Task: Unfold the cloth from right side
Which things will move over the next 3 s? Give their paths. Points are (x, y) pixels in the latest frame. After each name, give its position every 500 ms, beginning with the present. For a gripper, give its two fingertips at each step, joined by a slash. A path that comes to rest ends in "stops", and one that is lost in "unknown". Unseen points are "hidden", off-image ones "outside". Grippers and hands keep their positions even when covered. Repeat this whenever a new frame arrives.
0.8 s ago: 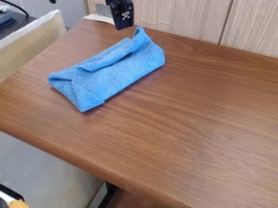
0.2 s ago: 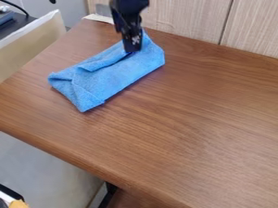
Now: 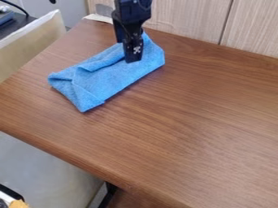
blue cloth: (109, 72) (107, 73) (107, 75) (116, 79) (151, 90) (153, 92) (153, 92)
black robot gripper: (134, 61)/(127, 53) (126, 71)/(120, 62) (123, 78)/(117, 69) (134, 82)/(129, 73) (174, 97)/(170, 87) (182, 107)/(180, 96) (179, 91)/(176, 83)

